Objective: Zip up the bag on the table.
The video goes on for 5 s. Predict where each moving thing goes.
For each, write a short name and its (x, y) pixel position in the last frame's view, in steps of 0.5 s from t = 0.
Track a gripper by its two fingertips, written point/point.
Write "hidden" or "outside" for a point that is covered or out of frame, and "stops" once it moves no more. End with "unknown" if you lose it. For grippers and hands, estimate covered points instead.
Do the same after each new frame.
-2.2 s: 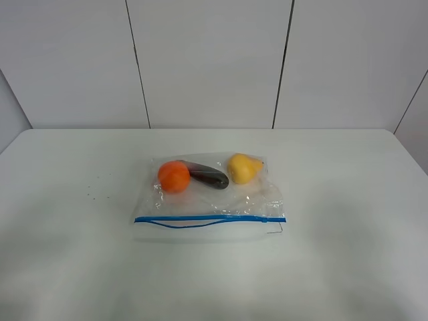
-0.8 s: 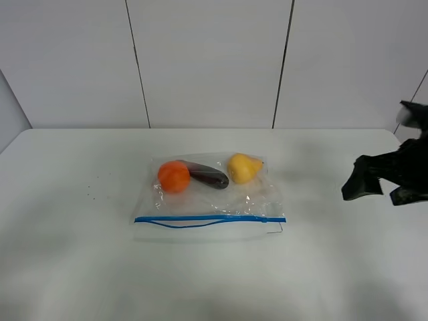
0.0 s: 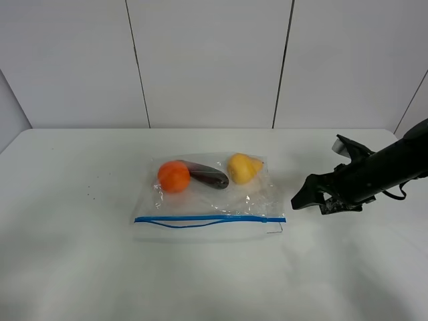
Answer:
clear zip bag with blue zipper and produce: (210, 189) (210, 189) (210, 189) (210, 189) (210, 189) (208, 184) (205, 175) (202, 169) (195, 168) stops
right gripper: (292, 206)/(322, 212) (276, 209)/(293, 218) (271, 201)/(284, 209) (267, 208)/(277, 215) (269, 209)/(273, 213) (267, 203)/(269, 206) (266, 185)/(267, 189) (263, 169)/(264, 172) (248, 166)/(248, 169) (248, 163)/(249, 167) (247, 160)/(248, 164)

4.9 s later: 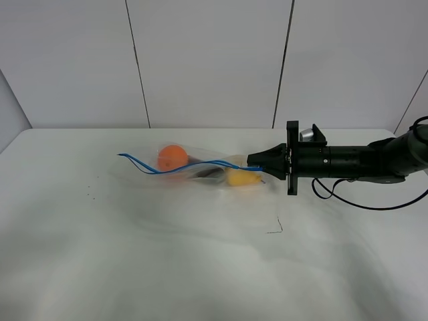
left gripper: outside outside outside outside outside (213, 137)/(229, 181) (224, 138)/(236, 184) (235, 138)/(244, 187) (240, 142)/(244, 189) (239, 146)/(241, 189) (240, 150)/(241, 184)

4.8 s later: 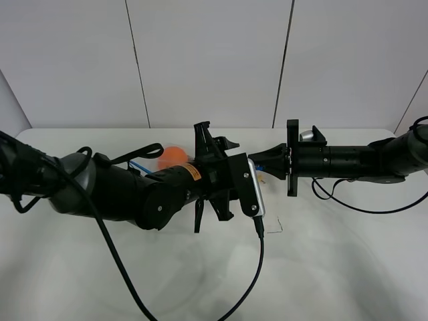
left gripper: (239, 145)/(241, 189) (240, 158)/(241, 177) (240, 166)/(240, 170) (236, 166)/(236, 169) (231, 164)/(231, 167) (207, 156)/(207, 159) (179, 146)/(180, 149) (152, 136)/(153, 138) (139, 133)/(143, 138) (131, 131)/(137, 140) (122, 130)/(130, 142)

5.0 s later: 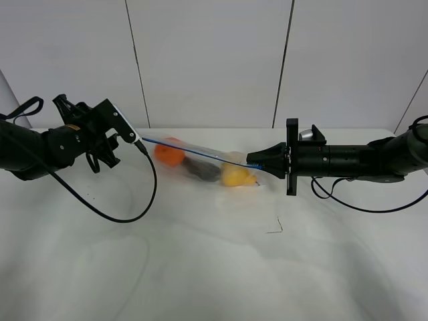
clear zip bag with blue zipper and produce: (197, 162) (197, 162) (197, 162) (197, 162) (196, 164) (195, 166) (195, 167) (194, 167) (194, 167) (193, 169) (191, 177)
left gripper: (122, 130)/(130, 142) (100, 132)/(106, 148) (98, 135)/(95, 142) (92, 149)/(66, 151) (78, 172)/(37, 175) (54, 211)/(18, 214) (12, 296)/(0, 298) outside outside outside outside
right gripper: (247, 159)/(247, 162) (247, 159)/(247, 162) (247, 159)/(247, 162) (247, 159)/(247, 162) (246, 160)/(247, 163) (246, 163)/(247, 166) (246, 163)/(247, 167) (246, 163)/(247, 167) (246, 164)/(247, 167) (246, 163)/(248, 171) (247, 162)/(257, 188)

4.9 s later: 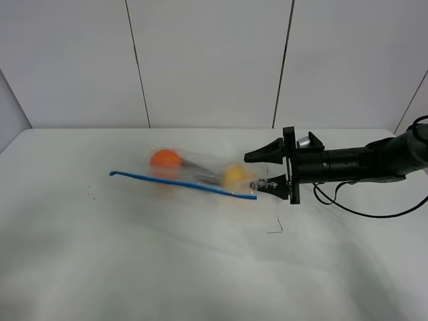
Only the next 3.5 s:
clear zip bag with blue zipper and produce: (191, 175) (191, 190) stops
right gripper: (244, 159)/(251, 186) (264, 177)/(290, 194) (317, 162)/(352, 161) (329, 174)/(368, 174) (372, 234)/(402, 235) (405, 281)/(427, 284) outside outside

